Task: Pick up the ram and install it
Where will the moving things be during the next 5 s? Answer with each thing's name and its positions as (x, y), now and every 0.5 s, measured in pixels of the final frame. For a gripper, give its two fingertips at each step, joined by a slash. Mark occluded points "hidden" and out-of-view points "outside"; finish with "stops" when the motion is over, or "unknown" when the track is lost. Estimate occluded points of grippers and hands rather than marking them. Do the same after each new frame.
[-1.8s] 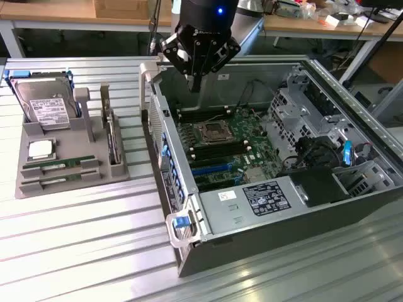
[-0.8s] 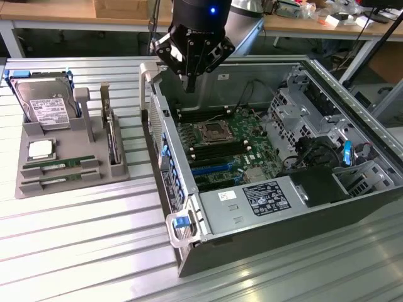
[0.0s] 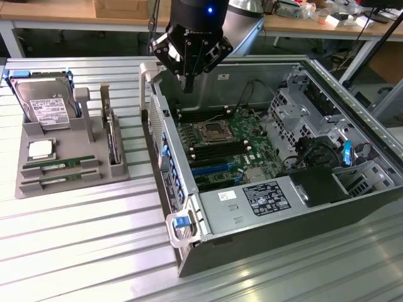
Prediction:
gripper: (187, 90)/(186, 90) (185, 90)/(185, 90) (184, 91)/(183, 91) (182, 91)/(182, 91) (181, 91)/(181, 91) (180, 91)/(179, 91) (179, 91)/(179, 91) (179, 91)/(178, 91) (177, 91)/(177, 91) stops

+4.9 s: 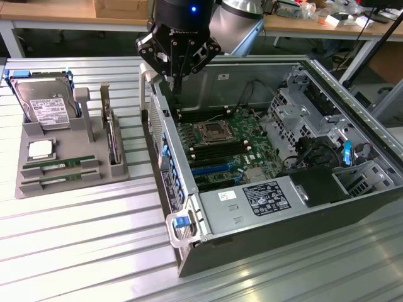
gripper: (175, 91)/(175, 92) (175, 92)/(175, 92) (174, 92)/(174, 92) (173, 92)/(173, 92) (172, 92)/(171, 92) (170, 92)/(170, 92) (169, 92)/(168, 92) (167, 92)/(167, 92) (165, 92)/(165, 92) (162, 92)/(162, 92) (161, 93)/(160, 93)

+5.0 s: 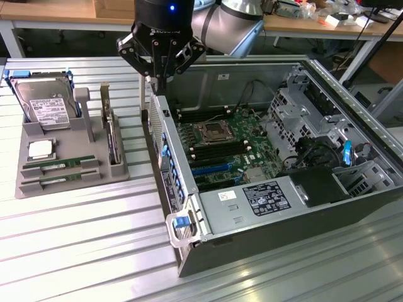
gripper: (161, 93)/(160, 93) (160, 93)/(160, 93) (159, 93)/(159, 93) (158, 93)/(158, 93) (158, 93)/(157, 93) (157, 93)/(156, 93) (155, 94)/(155, 94) (153, 94)/(153, 94) (149, 94)/(149, 94) (146, 94)/(146, 94) (143, 94)/(143, 94)

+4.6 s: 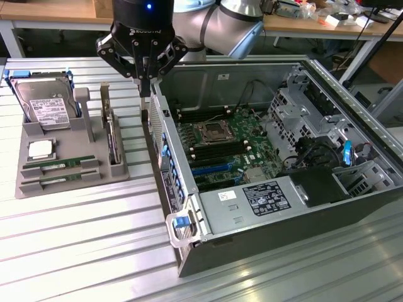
gripper: (146, 94)/(145, 94) (143, 94)/(143, 94) (142, 94)/(141, 95) (140, 95)/(139, 95) (138, 95)/(137, 95) (135, 95)/(134, 95) (131, 95)/(131, 95) (129, 95)/(129, 95) (126, 96)/(126, 96) (121, 96)/(120, 96) (116, 96)/(115, 96)

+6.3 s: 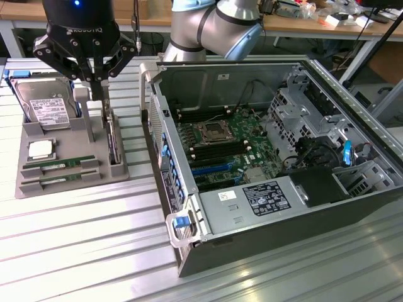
gripper: (99, 97)/(98, 97) (93, 98)/(92, 98) (87, 98)/(87, 98) (75, 99)/(75, 99) (71, 99)/(70, 99) stops

